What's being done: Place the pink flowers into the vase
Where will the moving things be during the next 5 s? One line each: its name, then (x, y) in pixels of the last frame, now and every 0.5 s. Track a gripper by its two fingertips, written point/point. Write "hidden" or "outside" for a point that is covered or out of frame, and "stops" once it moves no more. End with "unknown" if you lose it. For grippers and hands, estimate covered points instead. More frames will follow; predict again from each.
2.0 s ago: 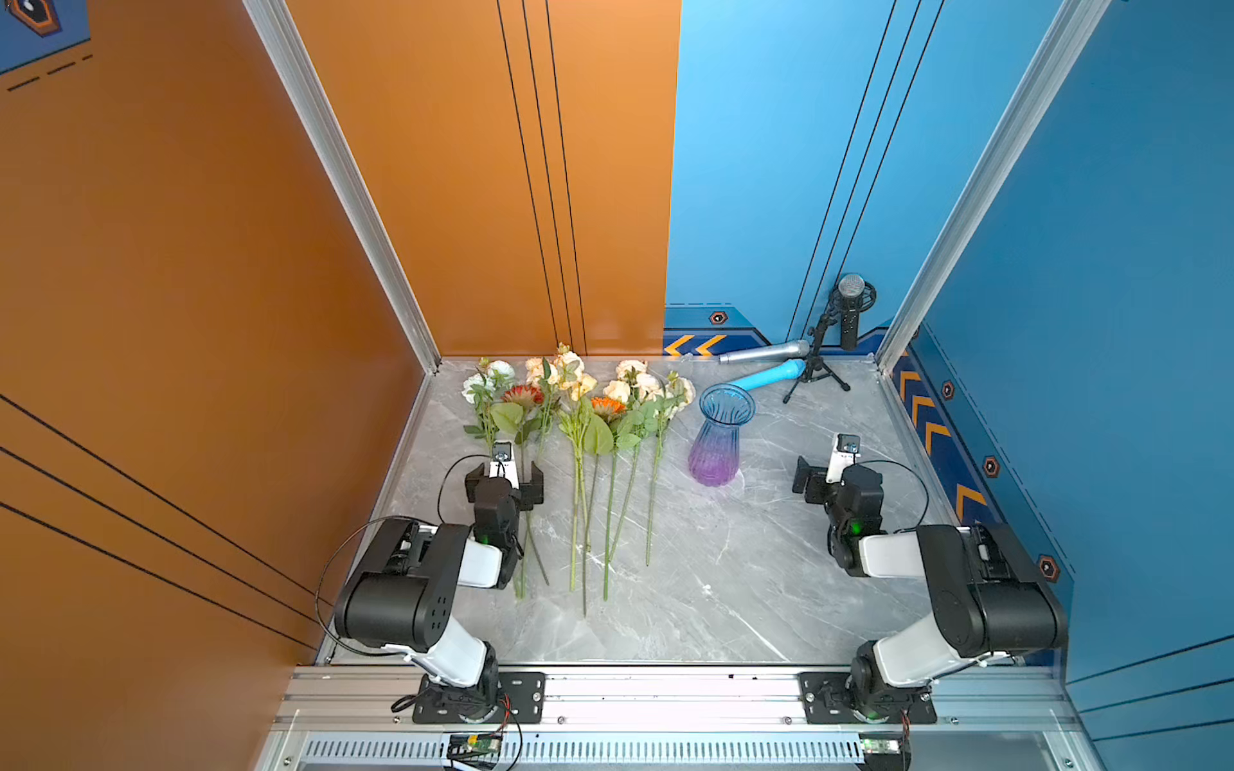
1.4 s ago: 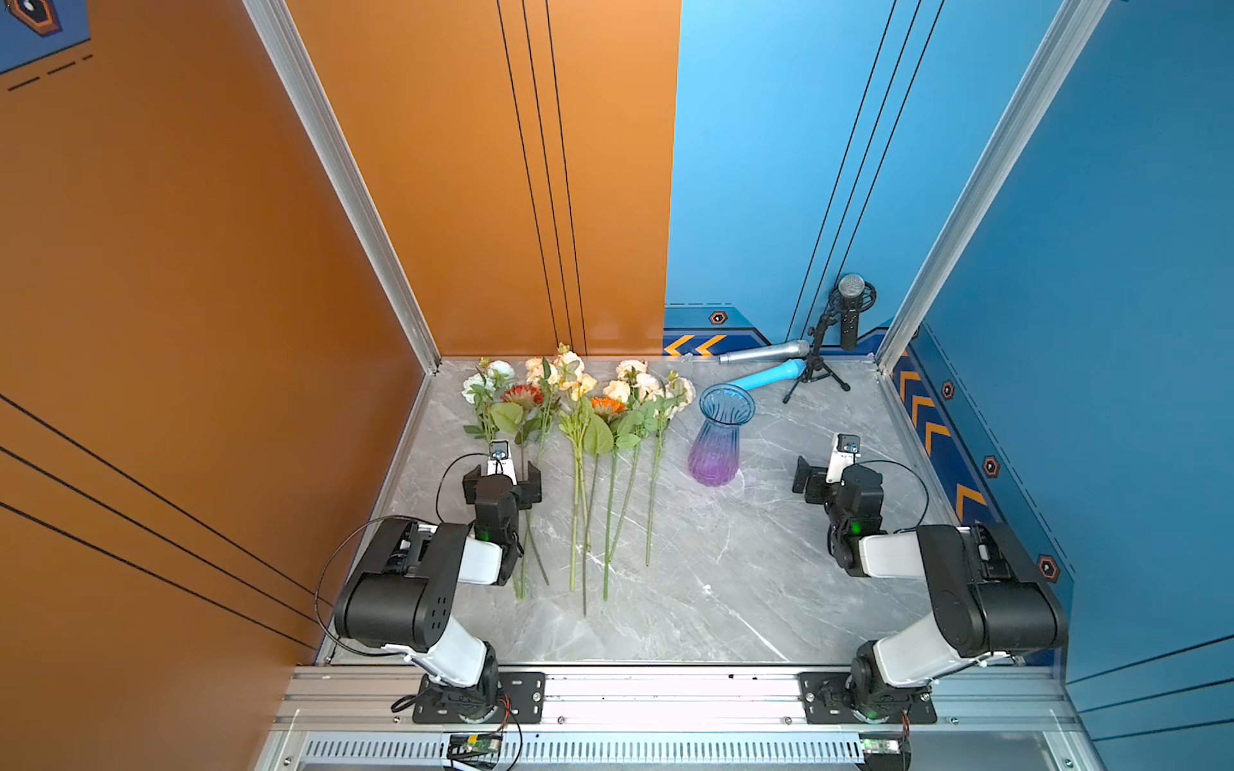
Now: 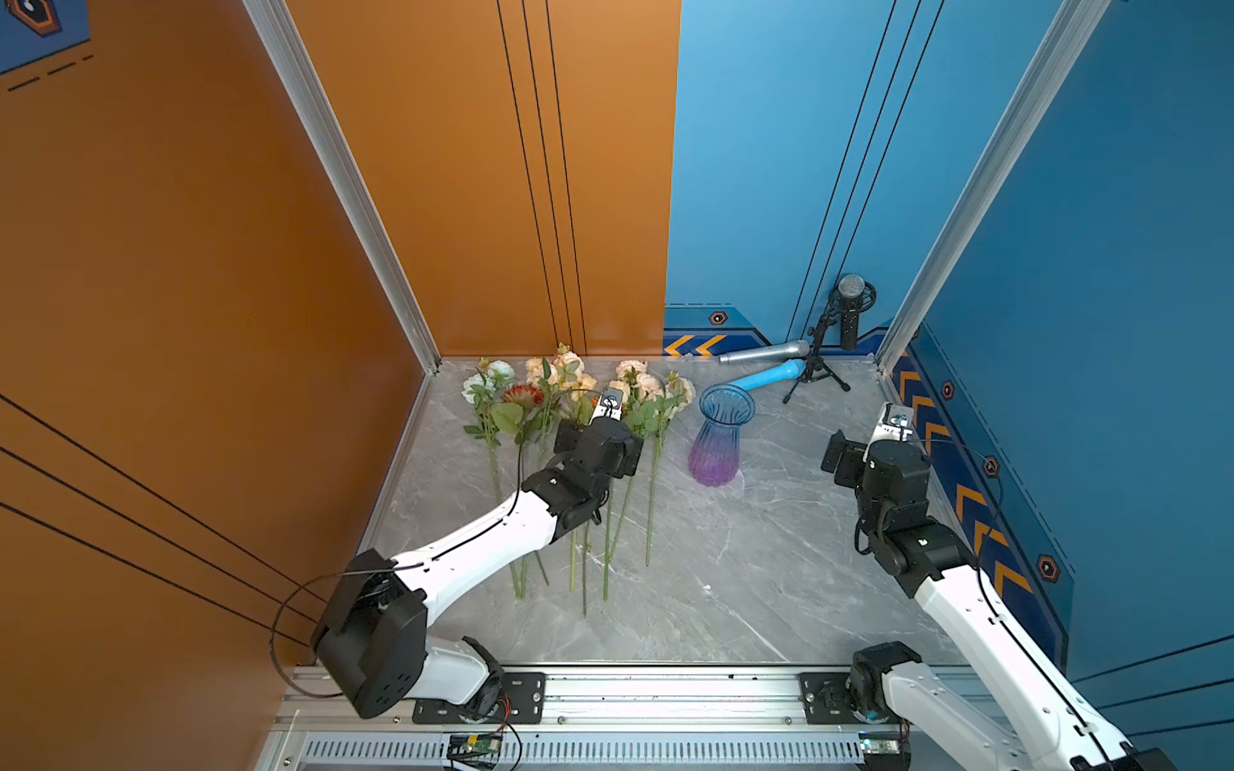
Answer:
pink flower stem with yellow-green bud: (661, 455) (661, 455) (661, 455) (661, 455) (660, 455) (662, 451) (660, 416) (647, 354) (626, 315) (670, 291) (684, 304)
robot's left gripper: (577, 421)/(627, 434) (619, 437)/(654, 446) (649, 441)/(669, 445) (649, 451)/(666, 454) (656, 457)/(658, 458) (657, 453)/(661, 453) (654, 422)/(658, 422) (648, 371)/(652, 372) (632, 331)/(634, 331) (672, 321)/(674, 321) (686, 335)/(687, 335)
robot's right gripper: (840, 432)/(900, 446) (827, 451)/(889, 461) (835, 453)/(899, 464) (808, 460)/(867, 457) (778, 478)/(827, 458) (776, 480)/(826, 459) (776, 480)/(825, 459) (745, 465)/(786, 441) (705, 431)/(730, 405) (718, 321)/(729, 311) (694, 302)/(692, 291)

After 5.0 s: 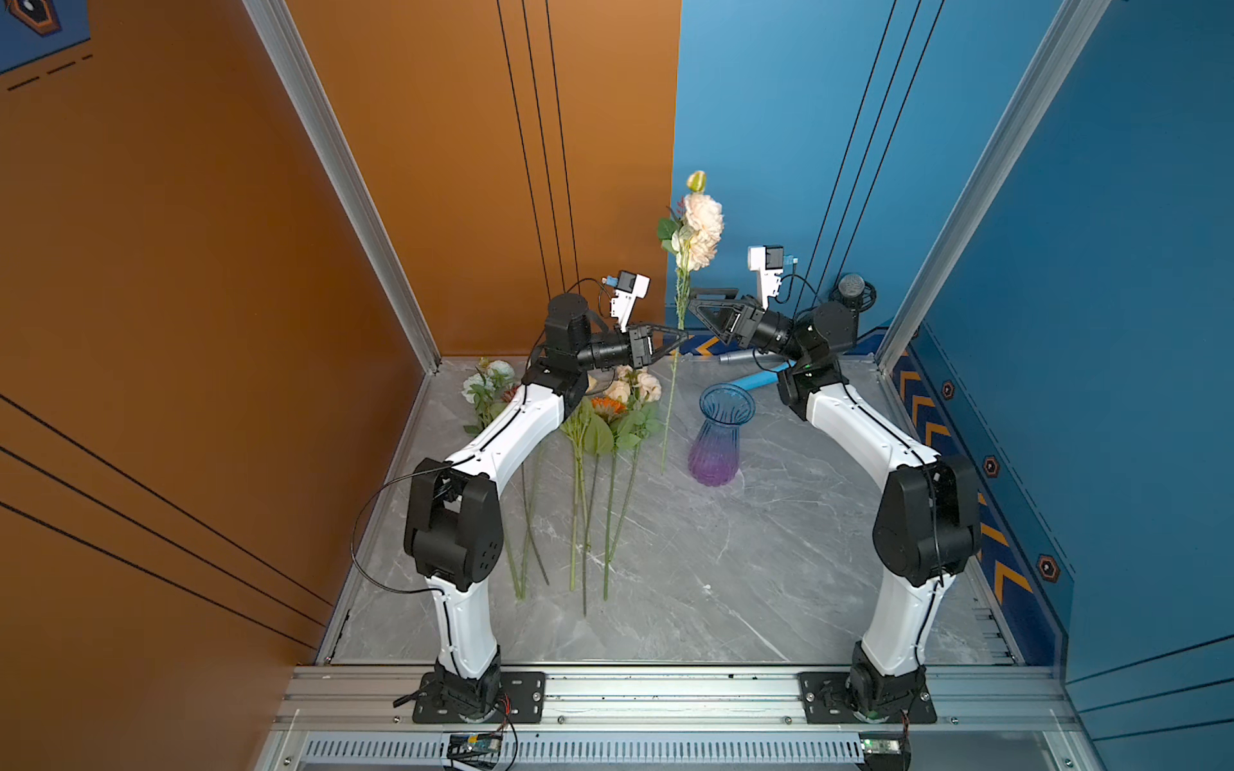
pink flower stem with yellow-green bud: (684, 305) (692, 310) (692, 310) (697, 304) (723, 286) (757, 254) (776, 251) (753, 286) (739, 319) (729, 349) (702, 353)
robot's left gripper: (686, 335)/(688, 336) (695, 338)/(696, 339) (696, 339)/(697, 339) (694, 337)/(697, 338) (683, 331)/(691, 332) (644, 374)/(664, 368) (622, 407)/(658, 407) (620, 417)/(656, 423) (624, 432)/(652, 437) (627, 440)/(647, 443) (633, 451)/(648, 454)
robot's right gripper: (692, 303)/(690, 293) (688, 309)/(689, 302) (684, 316)/(685, 313) (686, 315)/(686, 314) (707, 302)/(708, 301) (743, 272)/(744, 271) (764, 276)/(767, 275) (744, 307)/(747, 305) (733, 335)/(736, 332) stops

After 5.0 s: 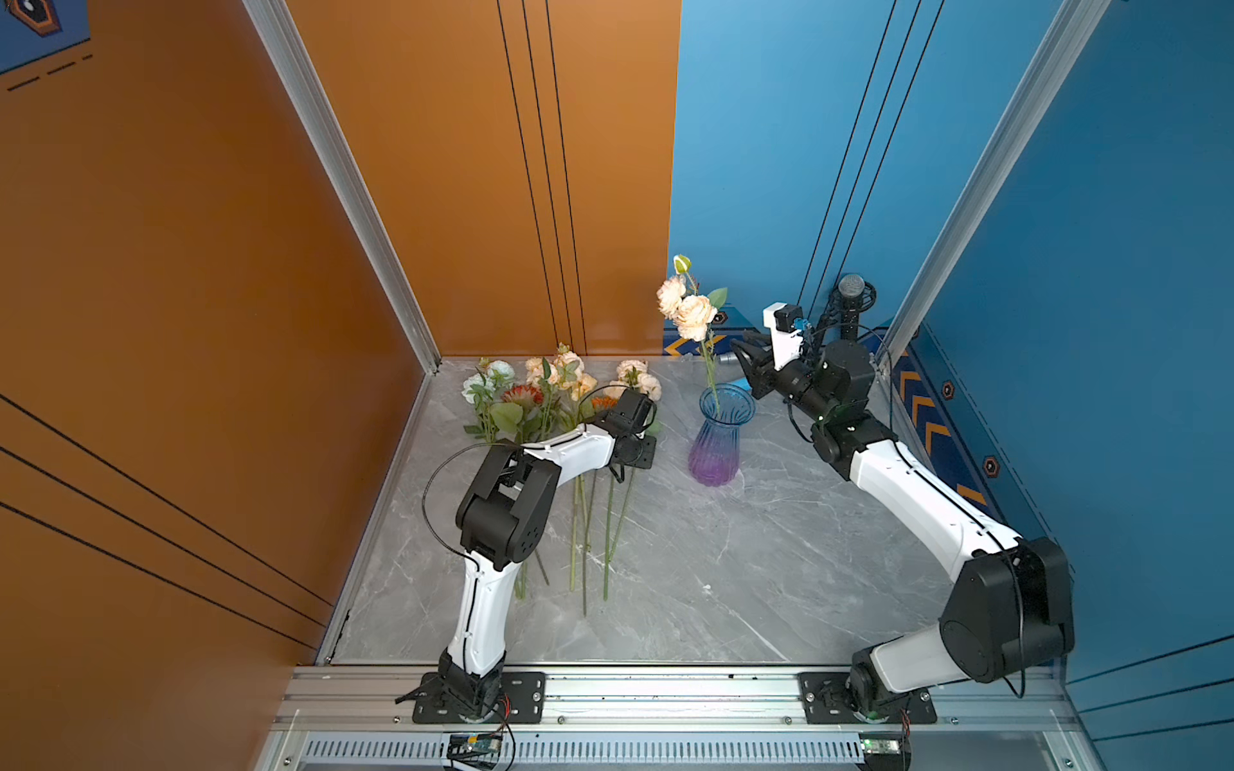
pink flower stem with two large blooms and peach bud: (634, 447) (634, 447) (636, 447) (627, 394) (617, 341) (625, 315) (657, 312) (683, 314) (688, 300) (708, 286) (745, 254)
robot's left gripper: (633, 451)/(648, 454) (637, 451)/(645, 453) (641, 451)/(643, 452) (636, 413)/(639, 413) (621, 370)/(623, 370) (622, 361)/(625, 361) (652, 368)/(654, 369) (676, 370)/(678, 371) (683, 374)/(685, 375) (666, 365)/(696, 382) (624, 413)/(662, 426)
robot's right gripper: (732, 341)/(744, 334) (744, 338)/(758, 330) (752, 340)/(767, 331) (758, 346)/(773, 337) (752, 353)/(766, 343) (720, 353)/(731, 340) (690, 342)/(701, 325) (669, 347)/(678, 329) (671, 338)/(672, 336) (691, 323)/(692, 321) (726, 295)/(728, 293)

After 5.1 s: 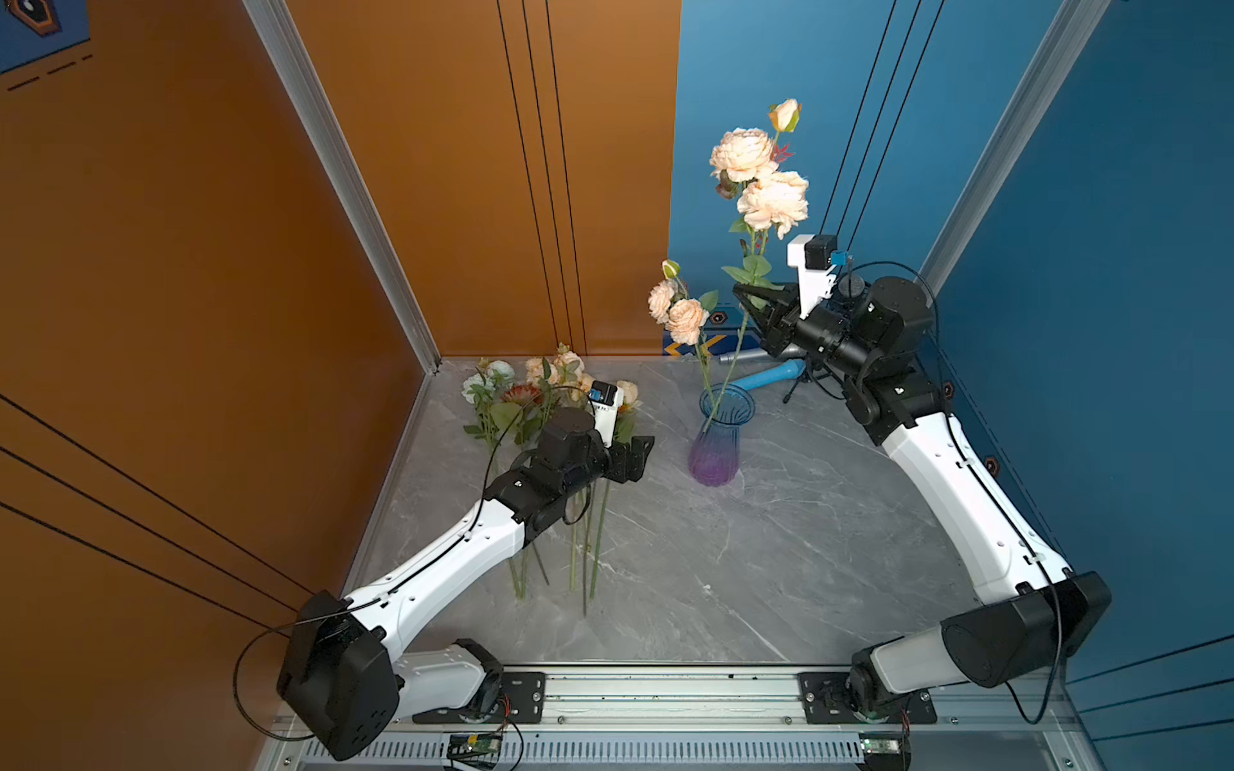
pink flower stem with two large blooms and peach bud: (754, 247) (781, 224) (802, 205) (801, 214) (783, 242) (782, 245) (782, 242) (786, 237) (779, 256) (767, 282) (756, 293)
robot's left gripper: (615, 428)/(654, 440) (607, 452)/(645, 463) (608, 454)/(646, 465) (607, 454)/(646, 465) (604, 454)/(643, 466) stops
robot's right gripper: (736, 288)/(738, 286) (747, 271)/(750, 269) (780, 238)/(782, 237) (769, 254)/(771, 253) (758, 276)/(760, 275) (760, 276)/(762, 275) (761, 278)/(763, 276) (764, 272)/(767, 271) (757, 292)/(760, 291) (747, 309)/(749, 308) (739, 318)/(743, 315)

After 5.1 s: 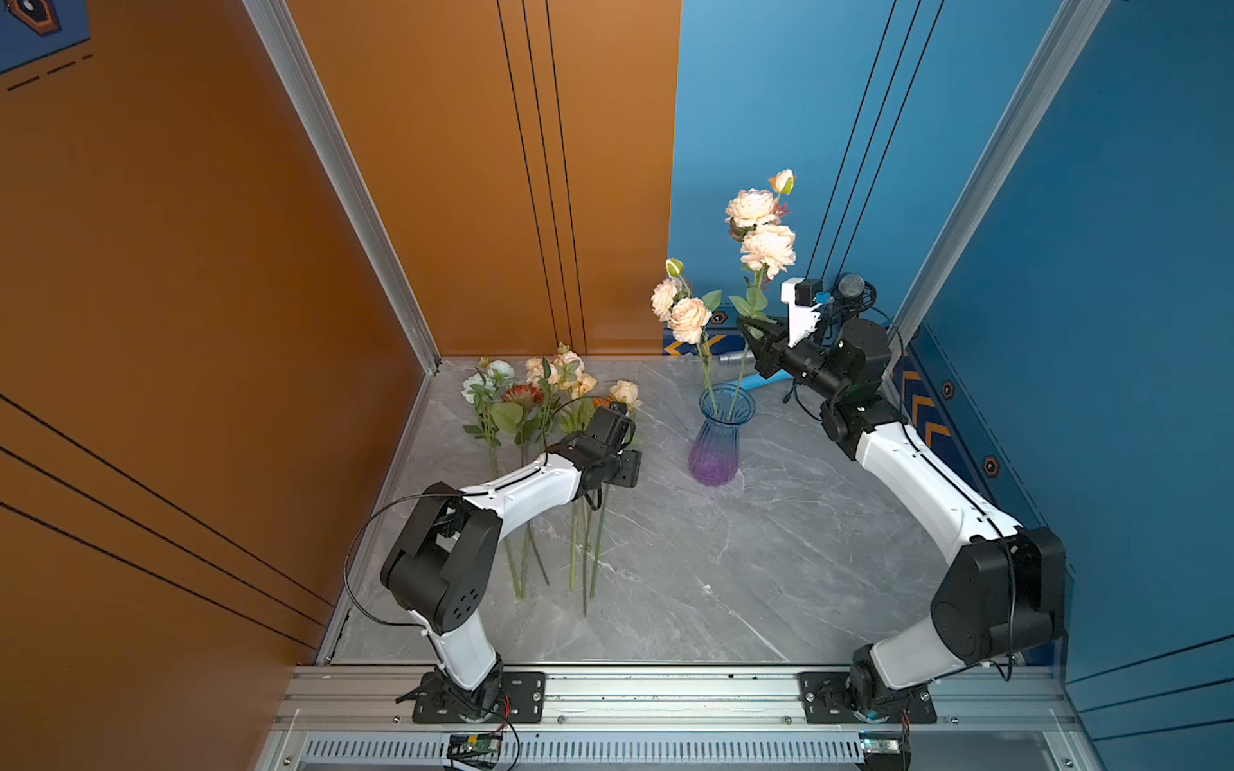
pink flower stem with two large blooms and peach bud: (754, 295) (748, 305) (744, 325) (744, 336) (759, 337) (770, 342) stops
single cream rose: (611, 476) (611, 476) (611, 476) (611, 476) (611, 476) (611, 476) (611, 476) (613, 474) (615, 470) (615, 426) (606, 393)
robot's left gripper: (604, 459)/(635, 466) (608, 467)/(630, 471) (609, 473)/(628, 477) (610, 475)/(627, 479) (611, 475)/(626, 478) (609, 469)/(623, 472) (608, 471)/(619, 473) (615, 465)/(620, 466) (618, 460)/(620, 460) (619, 415)/(622, 415) (601, 380)/(604, 380)
robot's right gripper: (738, 319)/(743, 316) (733, 326)/(742, 322) (731, 344)/(740, 338) (730, 345)/(744, 336) (731, 347)/(757, 331) (742, 356)/(771, 340) (762, 364)/(796, 345) (764, 372)/(799, 352) stops

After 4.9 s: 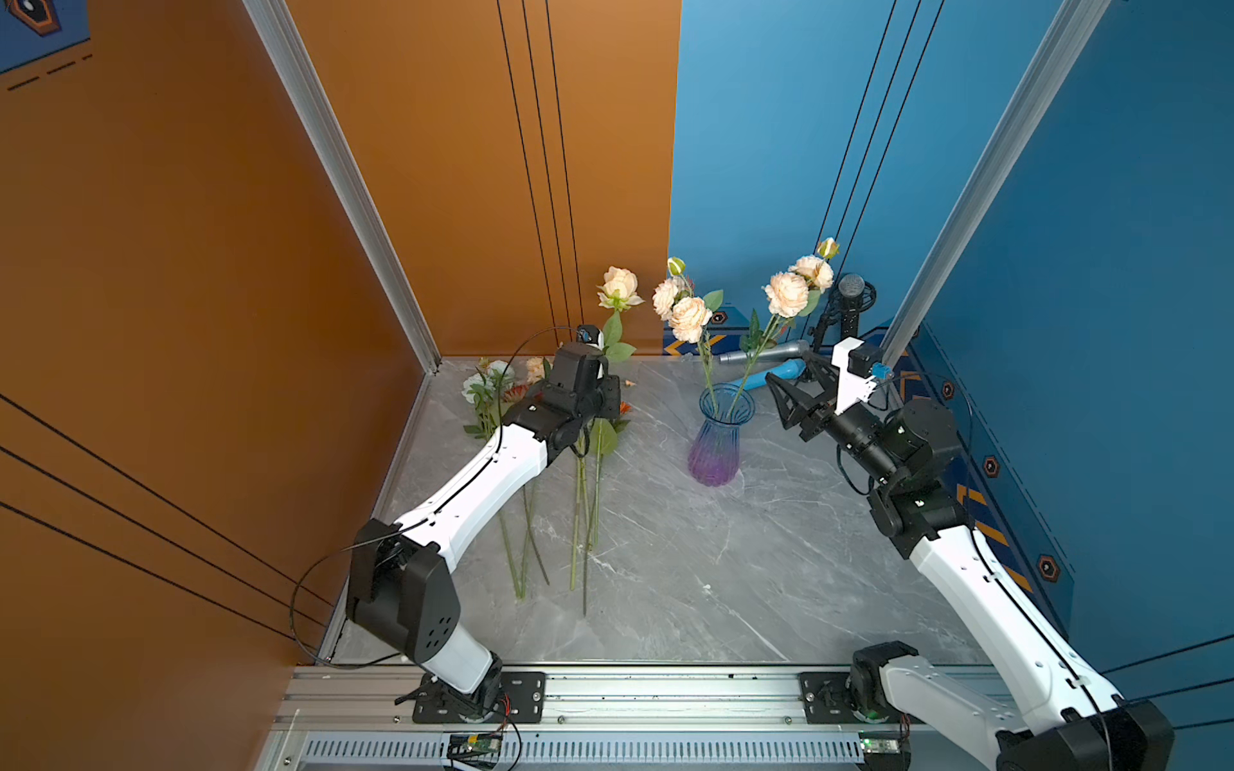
single cream rose: (607, 395) (606, 384) (606, 376) (596, 383) (600, 401) (614, 437) (627, 451) (630, 458) (637, 465) stops
robot's left gripper: (605, 384)/(607, 384) (595, 385)/(598, 385) (601, 373)/(603, 373) (596, 382)/(598, 382) (601, 392)/(602, 391) (615, 424)/(617, 423) (627, 441)/(630, 441) (629, 443)/(631, 443) (626, 449)/(633, 449) (607, 416)/(628, 417) (578, 431)/(594, 430)

